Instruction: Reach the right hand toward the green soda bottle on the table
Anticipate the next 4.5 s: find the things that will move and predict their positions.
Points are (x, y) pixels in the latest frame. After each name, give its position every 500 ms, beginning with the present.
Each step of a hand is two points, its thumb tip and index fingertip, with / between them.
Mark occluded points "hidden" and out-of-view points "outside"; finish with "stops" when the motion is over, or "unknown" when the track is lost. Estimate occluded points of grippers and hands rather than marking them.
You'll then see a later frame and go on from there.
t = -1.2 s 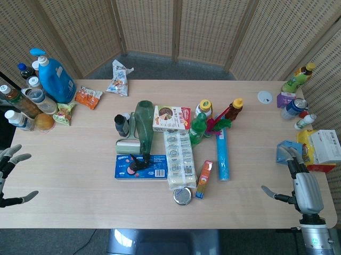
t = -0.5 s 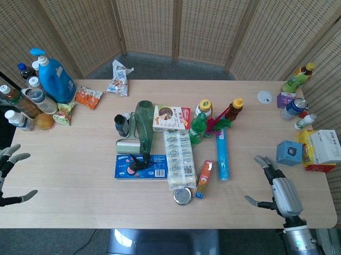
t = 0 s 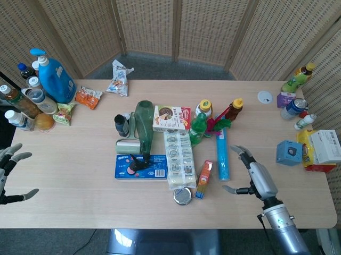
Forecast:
green soda bottle: (198, 129) (198, 129) (198, 129) (198, 129) (198, 129) (198, 131) (198, 133) (203, 137) (211, 140) (213, 130)
right robot hand: (223, 186)/(230, 147) (214, 171)/(219, 132) (206, 153)/(214, 118) (200, 146)/(208, 113) (194, 142)/(203, 109) (192, 138)/(201, 109) (192, 135)/(200, 113) (198, 132)/(207, 122) (204, 126)/(213, 117) (205, 116)/(215, 104)

